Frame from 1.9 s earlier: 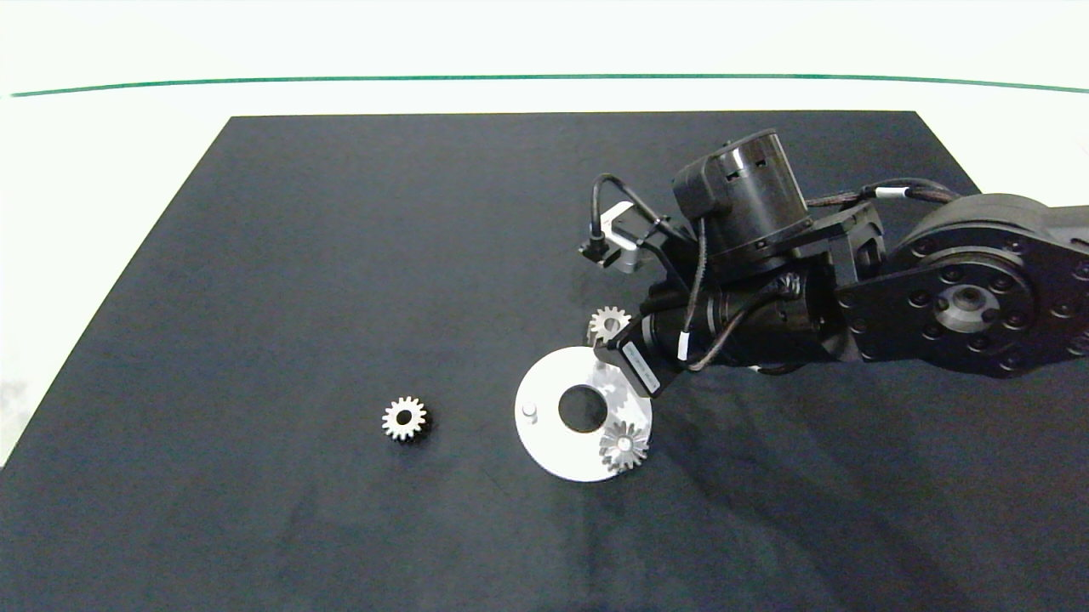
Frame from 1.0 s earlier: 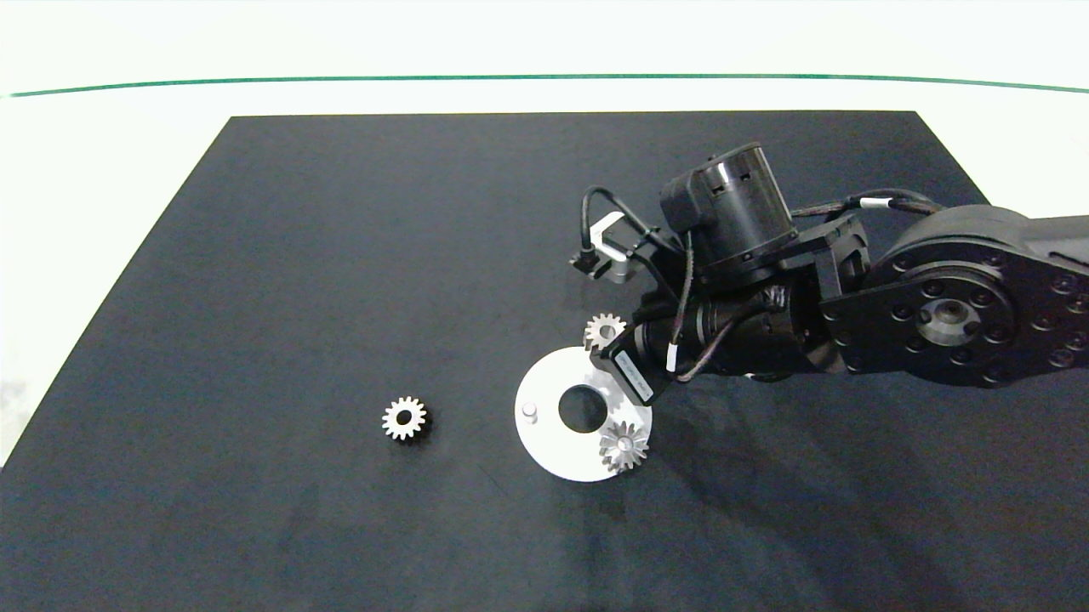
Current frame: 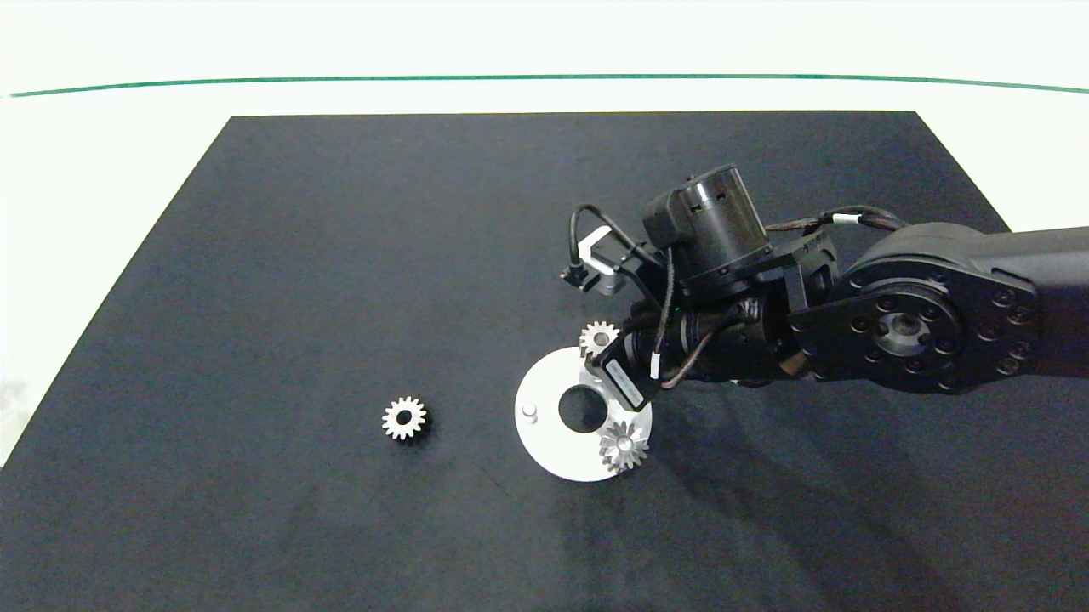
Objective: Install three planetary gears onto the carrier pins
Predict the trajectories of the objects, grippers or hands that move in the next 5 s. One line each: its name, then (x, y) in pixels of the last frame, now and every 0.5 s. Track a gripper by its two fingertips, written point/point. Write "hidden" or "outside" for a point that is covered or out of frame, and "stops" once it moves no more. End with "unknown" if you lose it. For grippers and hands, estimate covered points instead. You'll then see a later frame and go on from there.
robot's left gripper: outside outside outside outside outside outside (164, 475)/(262, 549) (299, 425)/(378, 492) (349, 407)/(420, 467) (367, 395)/(430, 446) (371, 402)/(423, 444)
robot's right gripper: (605, 349)/(614, 340) (605, 350)/(614, 342) (579, 378)/(641, 319) (581, 373)/(644, 315) (698, 344)/(781, 274) (1079, 433)/outside outside stops

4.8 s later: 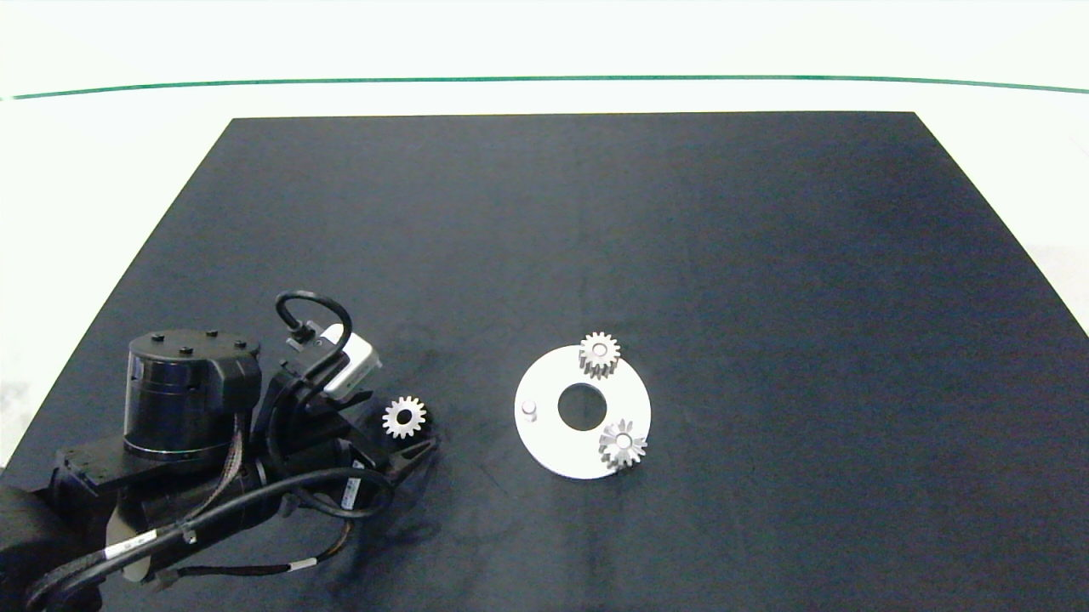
small silver gear: (405, 420) (405, 420) (404, 419) (401, 417) (400, 417) (399, 421) (422, 421) (459, 419) (482, 417) (501, 416) (521, 415)
robot's left gripper: (369, 399)/(426, 445) (376, 394)/(423, 430) (382, 408)/(417, 435) (387, 413)/(412, 433) (393, 419)/(407, 429) (397, 426)/(402, 430) (405, 424)/(409, 428) (454, 419)/(459, 424) (494, 412)/(499, 417) (503, 414)/(507, 419) (515, 415)/(519, 420)

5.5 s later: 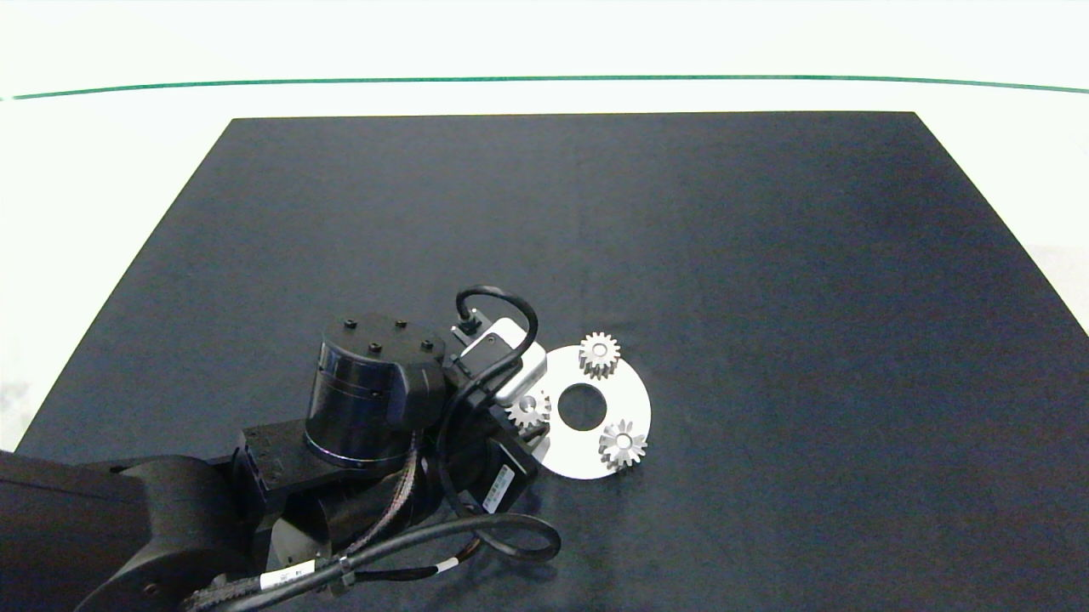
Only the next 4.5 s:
robot's left gripper: (524, 412)/(528, 416) (528, 413)/(533, 418) (532, 404)/(536, 409) (528, 404)/(532, 409) (524, 410)/(528, 414) (529, 406)/(533, 410) (533, 407)/(537, 411) (535, 405)/(539, 410) (504, 372)/(573, 443) (450, 357)/(524, 428)

